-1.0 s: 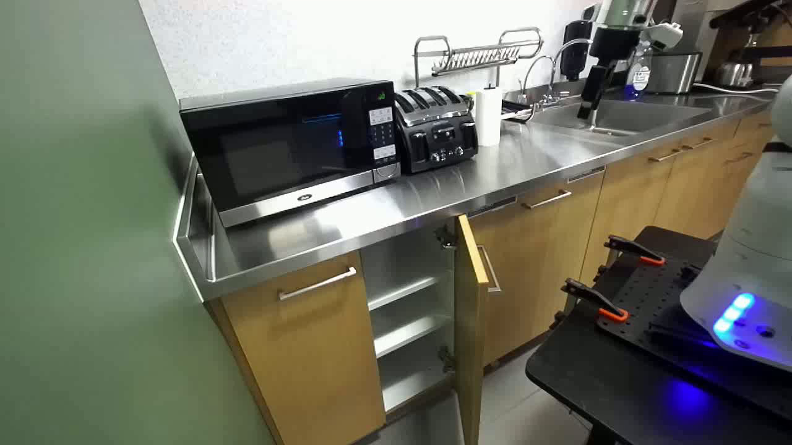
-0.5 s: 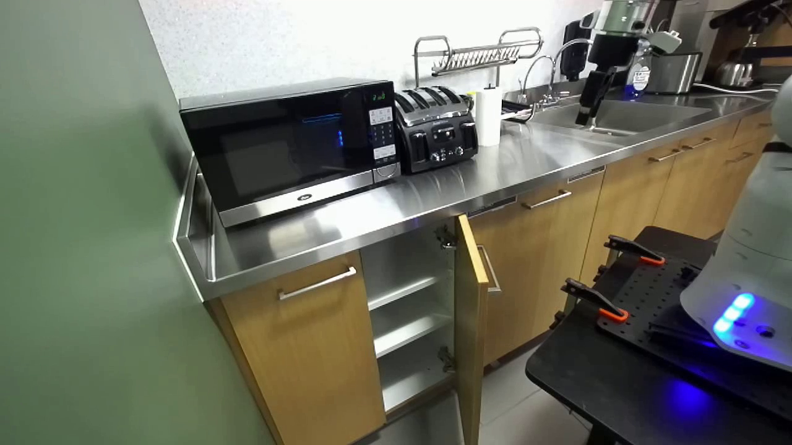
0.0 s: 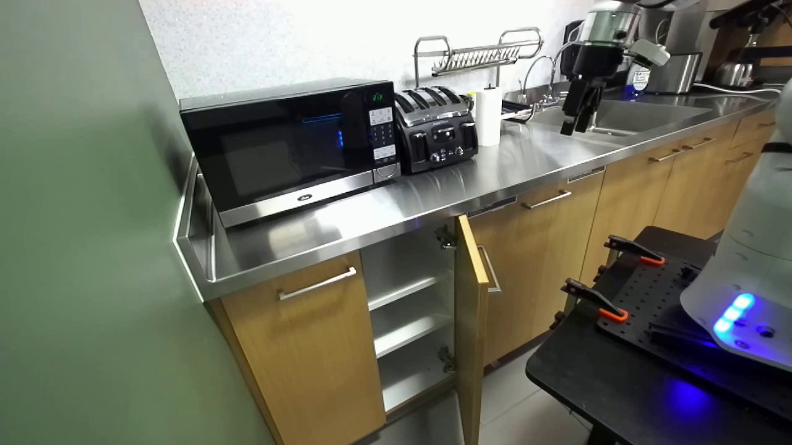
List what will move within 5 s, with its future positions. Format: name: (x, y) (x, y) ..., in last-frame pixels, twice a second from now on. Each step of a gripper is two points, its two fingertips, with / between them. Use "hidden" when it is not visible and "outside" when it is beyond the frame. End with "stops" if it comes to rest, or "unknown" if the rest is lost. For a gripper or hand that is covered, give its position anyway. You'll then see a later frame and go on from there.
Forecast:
wooden cabinet door with metal handle: (469, 331) (469, 331) (469, 331) (469, 331) (469, 331) (469, 331) (463, 332) (456, 333) (448, 333) (440, 330) (431, 327)
gripper: (579, 132)/(566, 135) (577, 138)/(565, 141) (563, 160)/(548, 162) (528, 207)/(522, 206) (525, 234)/(525, 234) (519, 239)/(518, 239) (502, 260)/(502, 260) (480, 274)/(480, 274) (444, 284)/(444, 284) (415, 277)/(415, 277) (405, 272)/(404, 272)

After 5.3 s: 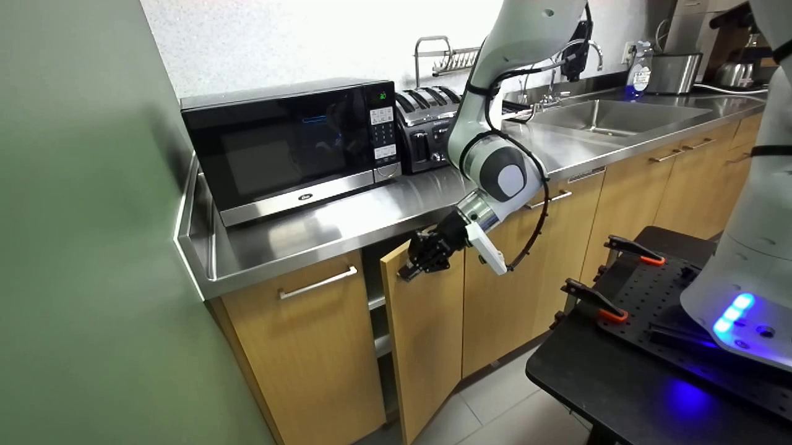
gripper: (404, 276)/(404, 276) (441, 271)/(441, 271) (463, 267)/(463, 267) (464, 276)/(463, 276) (459, 266)/(459, 266) (419, 230)/(418, 230) (400, 261)/(400, 262) (407, 257)/(407, 257) (413, 261)/(413, 262) (393, 252)/(393, 252) (395, 246)/(395, 246)

